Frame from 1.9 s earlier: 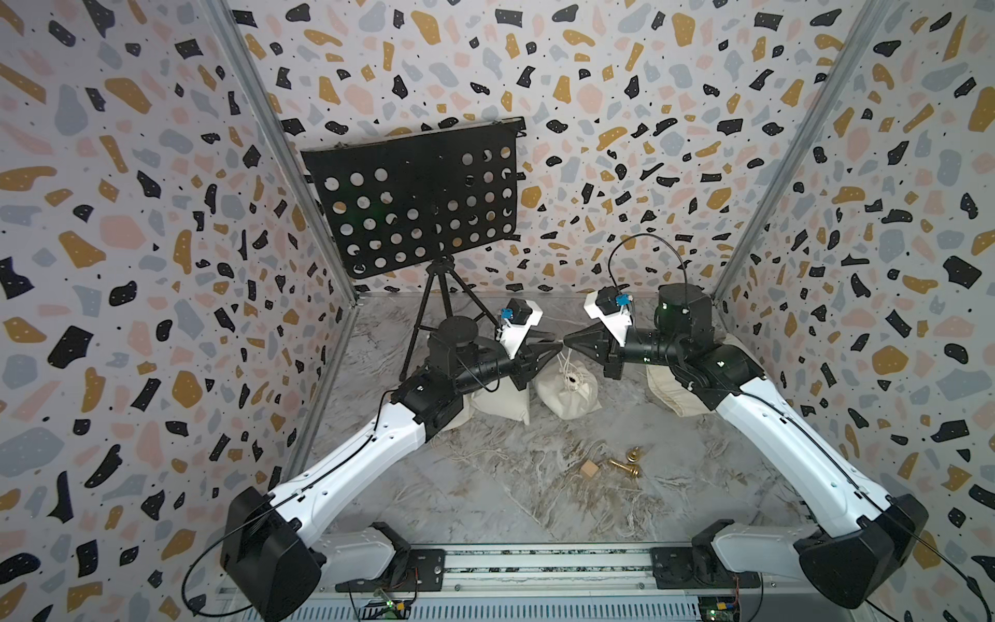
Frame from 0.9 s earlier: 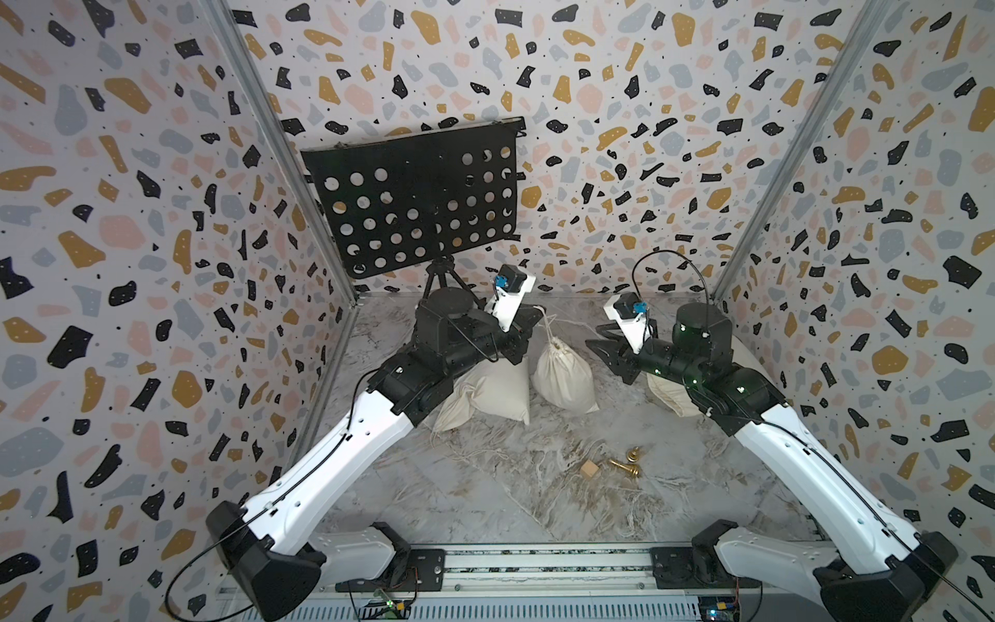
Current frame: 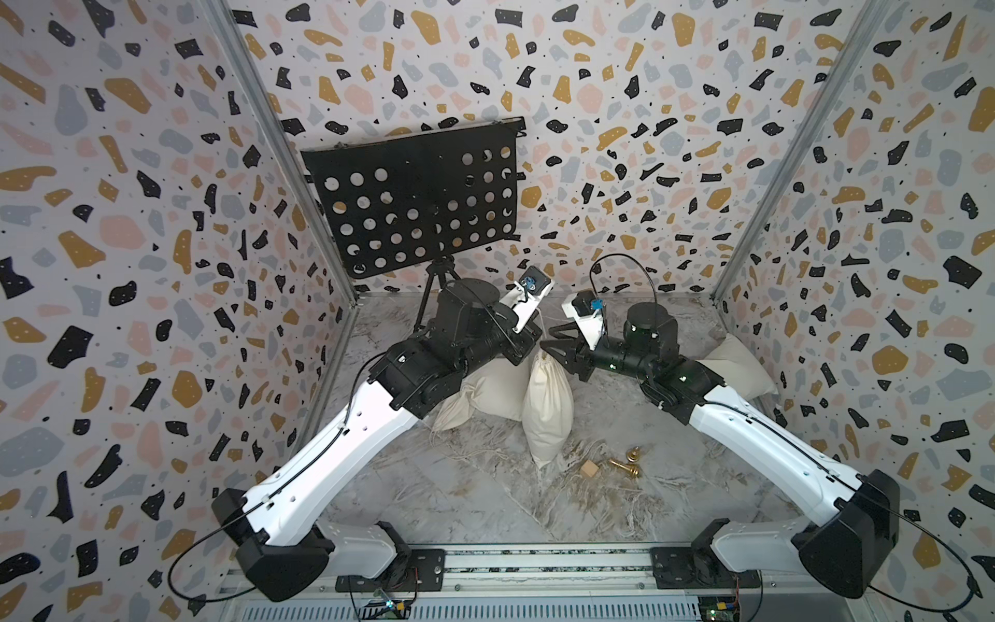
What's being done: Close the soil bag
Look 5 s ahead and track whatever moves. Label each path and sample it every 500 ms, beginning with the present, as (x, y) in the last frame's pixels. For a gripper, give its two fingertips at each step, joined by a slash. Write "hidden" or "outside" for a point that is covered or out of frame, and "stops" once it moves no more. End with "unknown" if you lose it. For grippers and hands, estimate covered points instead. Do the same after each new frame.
cream drawstring bag: (547, 406) (546, 407) (542, 384) (559, 377) (569, 380) (558, 376) (555, 381) stops
robot's left gripper: (538, 311)/(538, 312) (531, 315)/(531, 316) (516, 321)/(517, 322) (489, 337)/(490, 338) (428, 330)/(431, 331) (494, 348)/(520, 365) (515, 343)/(542, 363) (521, 331)/(546, 352) (532, 333)/(551, 357) (550, 334)/(556, 343) (536, 338)/(536, 339)
robot's right gripper: (540, 345)/(549, 332) (533, 343)/(534, 342) (534, 325)/(536, 322) (536, 328)/(540, 324) (581, 377)/(583, 375) (559, 335)/(561, 333) (548, 343)/(550, 340) (546, 349)/(547, 346) (546, 351)/(547, 348) (546, 352)/(547, 349) (543, 338)/(546, 334)

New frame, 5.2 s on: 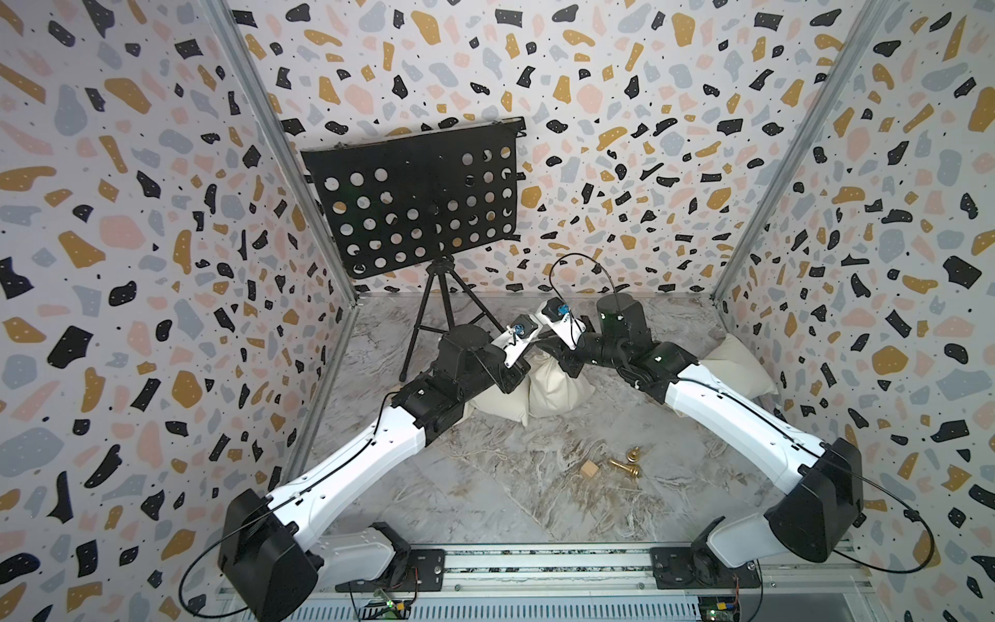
cream drawstring bag: (557, 384) (555, 383) (553, 385) (551, 386) (550, 388) (545, 389) (535, 385) (517, 382) (470, 390) (501, 411) (510, 406)
robot's left gripper: (530, 342)/(531, 343) (521, 337)/(522, 337) (522, 328)/(522, 329) (525, 329)/(526, 330) (526, 330)/(527, 331) (514, 349)/(515, 350) (502, 344)/(502, 344) (454, 338)/(455, 338) (357, 357)/(361, 357) (332, 372)/(385, 362) (383, 355)/(433, 358)
robot's right gripper: (540, 342)/(543, 337) (541, 345)/(549, 334) (527, 357)/(540, 335) (528, 339)/(537, 324) (524, 337)/(526, 333) (517, 352)/(518, 349) (528, 367)/(530, 364) (517, 362)/(522, 354) (603, 347)/(637, 328) (648, 397)/(672, 371) (669, 379)/(669, 379)

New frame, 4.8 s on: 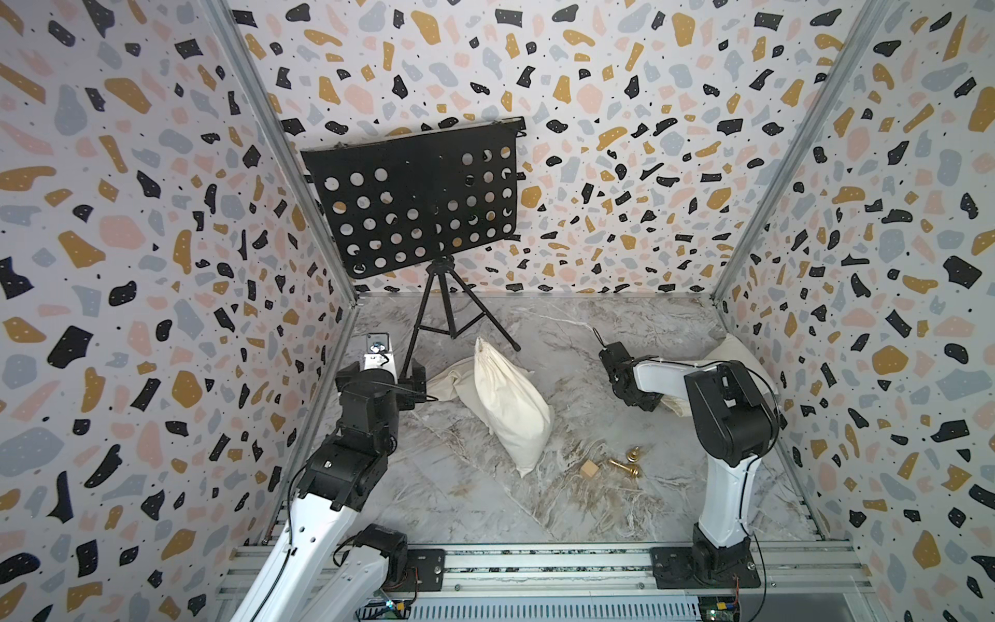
cream drawstring bag: (714, 378) (711, 372) (602, 361) (579, 362) (578, 362) (580, 364) (568, 369) stops
robot's left gripper: (360, 364)/(412, 362) (417, 328)/(464, 340) (492, 313)/(527, 333) (528, 317)/(558, 343) (546, 318)/(561, 335) (555, 324)/(556, 325) (551, 322)/(551, 323) (549, 327)/(549, 328) (528, 332)/(529, 332) (496, 319)/(497, 319) (507, 296)/(508, 297)
robot's right gripper: (661, 395)/(674, 378) (658, 330)/(658, 330) (600, 325)/(601, 324) (584, 332)/(584, 331) (581, 334)/(581, 334) (581, 337)/(582, 336) (557, 351)/(573, 327) (543, 339)/(553, 325) (548, 331)/(550, 329) (582, 335)/(590, 327) (549, 349)/(567, 326)

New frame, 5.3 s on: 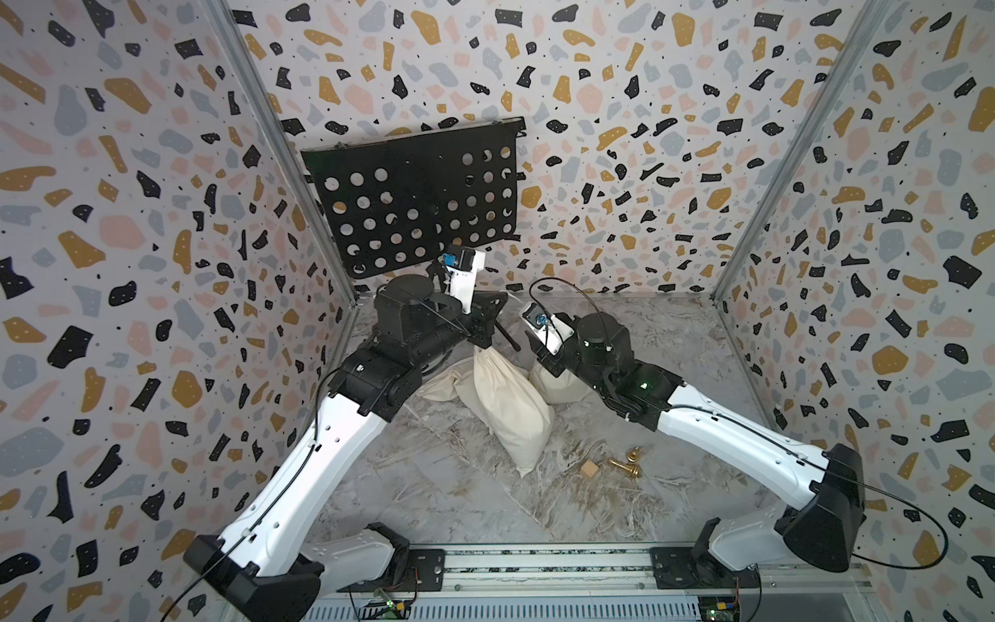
cream drawstring bag: (560, 369) (546, 363) (532, 358) (534, 357) (535, 358) (535, 361) (534, 362) (534, 362) (535, 360) (537, 355) (546, 355)
robot's left gripper: (505, 296)/(506, 296) (500, 298)/(501, 299) (456, 294)/(457, 295) (473, 296)/(474, 296) (478, 296)/(478, 297) (478, 299)/(479, 299) (476, 302)/(477, 302) (478, 302)/(479, 302) (477, 304)/(478, 305) (462, 328)/(463, 328) (467, 317)/(468, 317)
robot's right gripper: (529, 331)/(543, 315) (541, 327)/(543, 324) (632, 354)/(632, 354) (567, 343)/(579, 331) (508, 330)/(519, 310) (502, 331)/(504, 326) (511, 350)/(515, 338) (500, 325)/(508, 303) (500, 326)/(501, 323) (512, 317)/(513, 313) (549, 293)/(553, 286)

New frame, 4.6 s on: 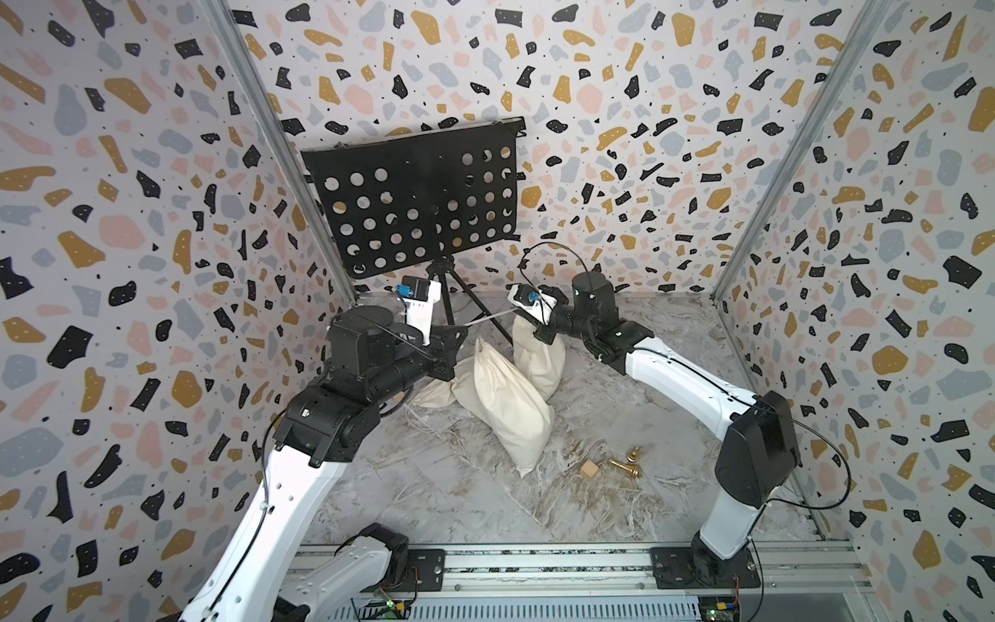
cream drawstring bag: (538, 355) (549, 356) (561, 347) (587, 347) (582, 370) (575, 381) (569, 384) (561, 383) (553, 382) (547, 380) (544, 377)
robot's left gripper: (462, 328)/(462, 328) (468, 316)/(469, 316) (463, 324)/(464, 325) (462, 323)/(463, 324) (459, 343)/(460, 343) (462, 329)/(463, 329) (465, 318)/(466, 318) (464, 330)/(464, 331) (468, 331)/(469, 331) (447, 386)/(448, 386) (371, 399)/(415, 383)
robot's right gripper: (518, 311)/(520, 307) (551, 294)/(555, 286) (565, 320)/(570, 314) (604, 303)/(607, 301) (583, 369)/(595, 353) (539, 367)/(551, 337) (510, 361)/(513, 344) (529, 338)/(531, 334) (553, 316)/(555, 312) (555, 372)/(565, 360) (644, 374)/(683, 372)

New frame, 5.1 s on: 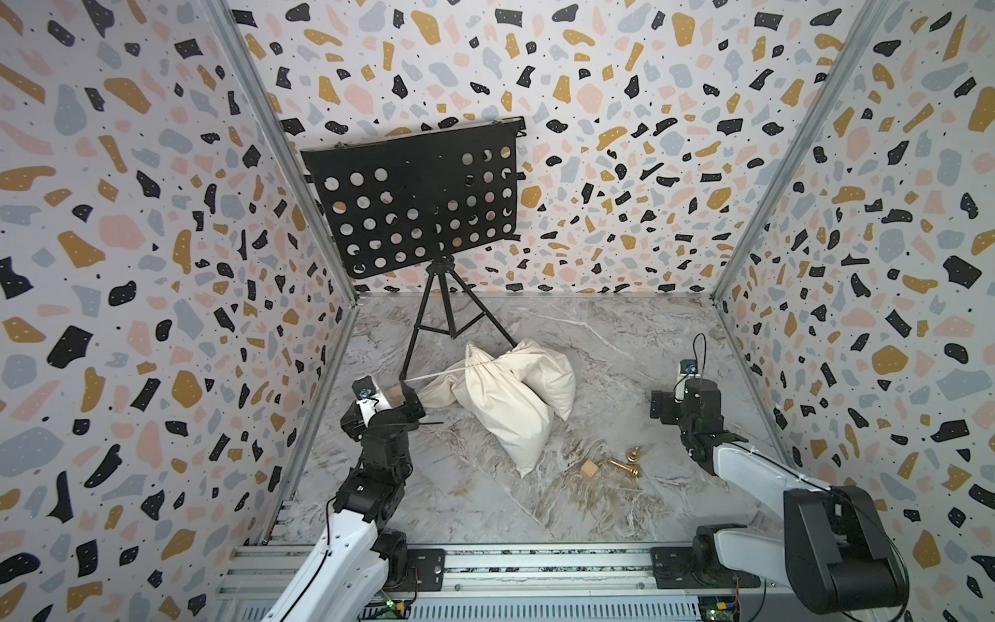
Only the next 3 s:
robot's left gripper: (357, 403)/(402, 385) (375, 404)/(417, 397) (389, 398)/(431, 397) (379, 395)/(422, 393) (400, 387)/(440, 395) stops

